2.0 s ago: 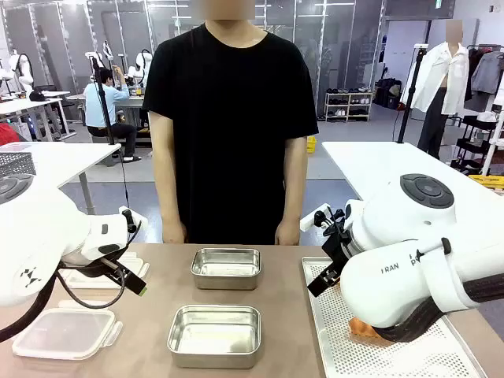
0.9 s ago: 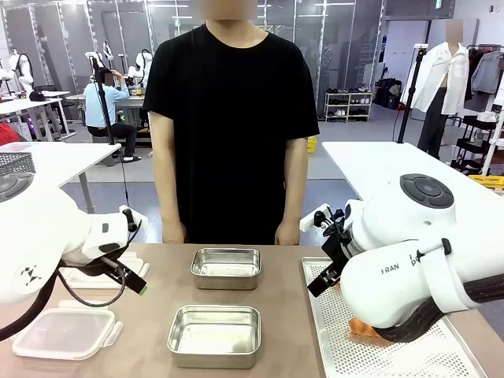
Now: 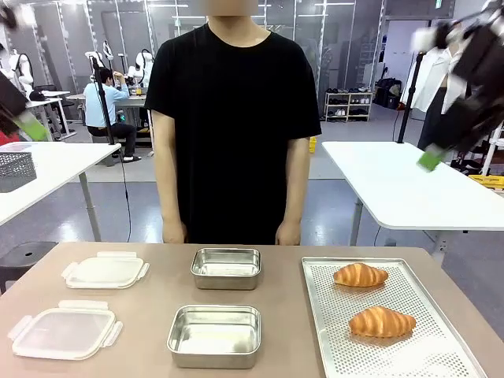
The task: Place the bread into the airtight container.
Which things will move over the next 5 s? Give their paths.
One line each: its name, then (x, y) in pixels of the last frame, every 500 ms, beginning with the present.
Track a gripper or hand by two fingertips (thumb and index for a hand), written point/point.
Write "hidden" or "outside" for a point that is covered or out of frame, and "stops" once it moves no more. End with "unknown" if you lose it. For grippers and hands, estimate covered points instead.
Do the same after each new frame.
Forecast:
robot's left gripper: (37, 135)/(14, 131) outside outside stops
robot's right gripper: (460, 151)/(428, 164) outside outside outside outside outside (429, 213)/(459, 252) (406, 250)/(427, 287) (405, 251)/(423, 288) (399, 253)/(413, 288) (386, 278)/(400, 311)

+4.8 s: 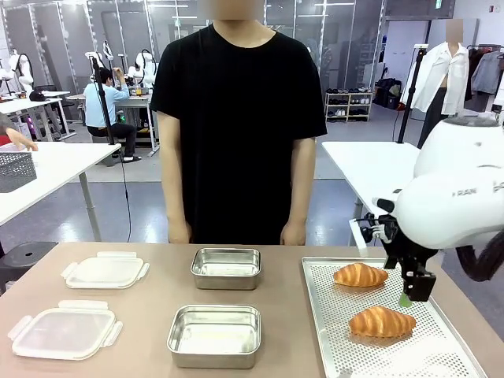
large croissant: (382, 322) (382, 322) (382, 322) (382, 322) (383, 321) (358, 316) (317, 308) (276, 299) (250, 304) (236, 318) (221, 332)
robot's right gripper: (390, 271)/(403, 304) (381, 288)/(394, 320) (376, 301)/(389, 332) (374, 307)/(387, 337) (378, 318)/(387, 336) (379, 303)/(388, 323) (359, 289)/(369, 308) (290, 285)/(294, 304) (234, 298)/(231, 315) (217, 315)/(213, 331) (218, 311)/(212, 333)

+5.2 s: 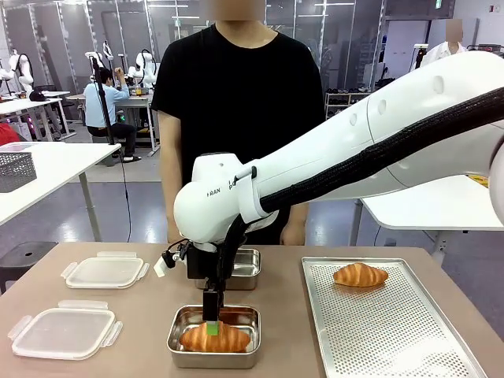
large clear plastic lid: (65, 332) (65, 332) (65, 332) (65, 332) (65, 332) (65, 332) (65, 332) (65, 330) (131, 269) (165, 274) (187, 299)
hand on the left: (189, 242)/(184, 251) (191, 241)/(185, 251) (193, 241)/(187, 250) (196, 240)/(191, 249) (205, 239)/(199, 247) (195, 235)/(194, 243) (80, 260)/(73, 267) (32, 309)/(15, 313) (78, 270)/(83, 280) (117, 273)/(118, 287) (149, 293)/(137, 310)
hand on the right: (282, 243)/(287, 253) (284, 243)/(289, 253) (285, 243)/(291, 252) (288, 243)/(293, 252) (292, 243)/(298, 250) (280, 242)/(284, 250) (177, 240)/(173, 260) (111, 301)/(115, 326) (177, 262)/(172, 288) (208, 264)/(208, 290) (222, 284)/(233, 311)
robot's right gripper: (218, 309)/(211, 333) (220, 307)/(213, 330) (219, 308)/(211, 332) (219, 308)/(212, 332) (231, 270)/(220, 290) (311, 200)/(296, 218) (422, 179)/(404, 194) (413, 223)/(404, 243) (367, 239)/(364, 259) (380, 217)/(372, 236) outside

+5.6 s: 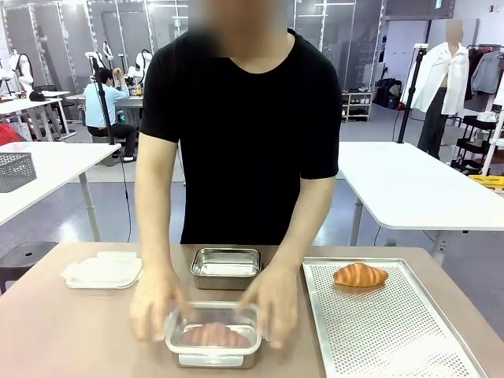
hand on the left: (187, 317)/(160, 337) (209, 301)/(222, 349) (188, 341)/(181, 368) (191, 285)/(189, 300) (194, 228)/(196, 233) (213, 233)/(210, 238) (212, 236)/(207, 241) (198, 237)/(193, 242) (185, 238)/(179, 243) (187, 239)/(181, 244) (192, 239)/(187, 244)
hand on the right: (239, 309)/(262, 335) (231, 301)/(202, 344) (238, 350)/(226, 359) (272, 280)/(269, 287) (306, 209)/(311, 216) (311, 233)/(317, 239) (305, 242)/(311, 248) (291, 242)/(297, 247) (278, 241)/(284, 247) stops
robot's right gripper: outside outside outside outside outside outside (487, 187)/(502, 216) (410, 206)/(431, 232) (374, 232)/(388, 255) (355, 247)/(365, 269) (356, 256)/(364, 278)

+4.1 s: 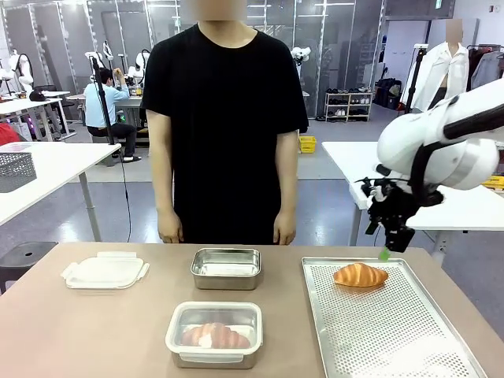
small croissant: (361, 275) (361, 275) (361, 275) (361, 275) (362, 274) (362, 273) (362, 272) (341, 260) (292, 239) (253, 240) (229, 248)
hand on the left: (182, 239)/(176, 243) (188, 239)/(182, 244) (193, 239)/(188, 244) (199, 239)/(194, 244) (199, 239)/(194, 244) (198, 239)/(193, 244) (197, 238)/(192, 244) stops
hand on the right: (275, 241)/(281, 246) (278, 241)/(285, 246) (282, 241)/(288, 246) (285, 241)/(291, 246) (284, 240)/(290, 245) (283, 239)/(289, 244) (282, 239)/(287, 244) stops
robot's right gripper: (369, 235)/(381, 258) (354, 249)/(363, 271) (357, 258)/(364, 280) (358, 263)/(365, 285) (357, 271)/(362, 287) (361, 268)/(364, 280) (361, 273)/(364, 283) (340, 261)/(342, 271) (291, 235)/(293, 245) (246, 242)/(245, 251) (227, 249)/(224, 257)

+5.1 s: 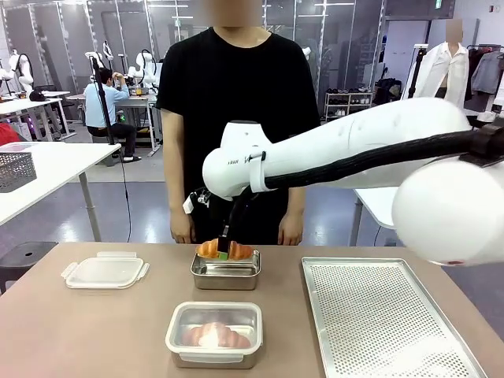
small croissant: (224, 250) (223, 258) (224, 266) (227, 270) stops
small clear plastic lid: (105, 271) (105, 271) (105, 271) (105, 271) (105, 271) (105, 271) (105, 271) (125, 253) (159, 224) (209, 243) (227, 262)
hand on the left: (194, 239)/(189, 245) (195, 239)/(189, 245) (195, 239)/(190, 246) (195, 239)/(189, 245) (194, 239)/(188, 245) (188, 238)/(183, 244) (142, 230)/(141, 239) (117, 222)/(122, 232) (125, 216)/(133, 227) (173, 236)/(170, 247) (194, 256)/(181, 263)
hand on the right: (280, 242)/(285, 247) (280, 242)/(286, 248) (281, 243)/(287, 248) (280, 243)/(286, 248) (278, 243)/(284, 248) (272, 242)/(277, 248) (219, 230)/(219, 241) (192, 216)/(187, 232) (202, 205)/(197, 223) (242, 234)/(248, 245) (261, 259)/(270, 266)
robot's right gripper: (226, 251)/(223, 259) (227, 251)/(220, 265) (228, 248)/(219, 265) (229, 247)/(221, 264) (229, 248)/(221, 265) (229, 246)/(220, 263) (261, 186)/(249, 198) (372, 131)/(354, 139) outside/(477, 93) outside/(500, 74) outside/(494, 79)

